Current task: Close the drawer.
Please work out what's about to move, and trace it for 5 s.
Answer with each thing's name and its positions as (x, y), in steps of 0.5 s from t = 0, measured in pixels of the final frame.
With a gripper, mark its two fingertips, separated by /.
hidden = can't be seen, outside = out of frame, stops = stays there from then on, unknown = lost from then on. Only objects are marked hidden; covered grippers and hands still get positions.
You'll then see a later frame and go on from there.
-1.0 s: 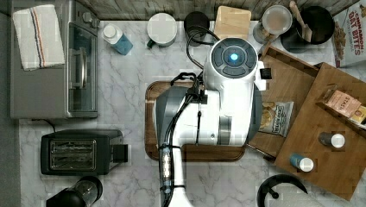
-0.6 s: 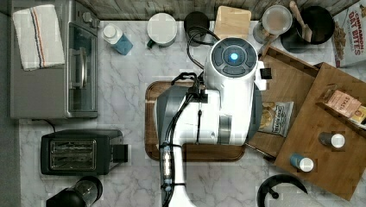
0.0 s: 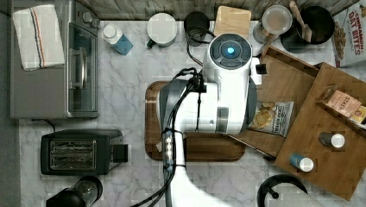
wooden drawer with black handle: (272, 103) (272, 103) (272, 103) (272, 103) (272, 103) (272, 103) (272, 103) (272, 103) (278, 105) (291, 111) (305, 118)
gripper: (219, 91)/(214, 87) (219, 84)/(215, 82) (219, 77)/(215, 74) (221, 64)/(217, 62) (222, 64)/(218, 61) (224, 65)/(221, 62) (220, 70)/(216, 67) (225, 74)/(222, 72) (237, 78)/(233, 76) (250, 82)/(246, 81) (269, 91)/(265, 89)

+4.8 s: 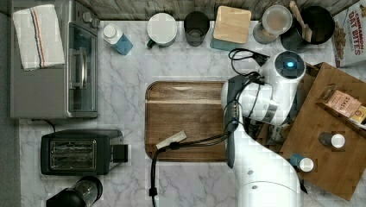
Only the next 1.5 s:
wooden drawer with black handle: (301, 116) (312, 121) (318, 124) (318, 124)
gripper: (261, 87)/(257, 86) (281, 96)/(277, 94) (284, 98)/(280, 96) (284, 98)/(280, 96)

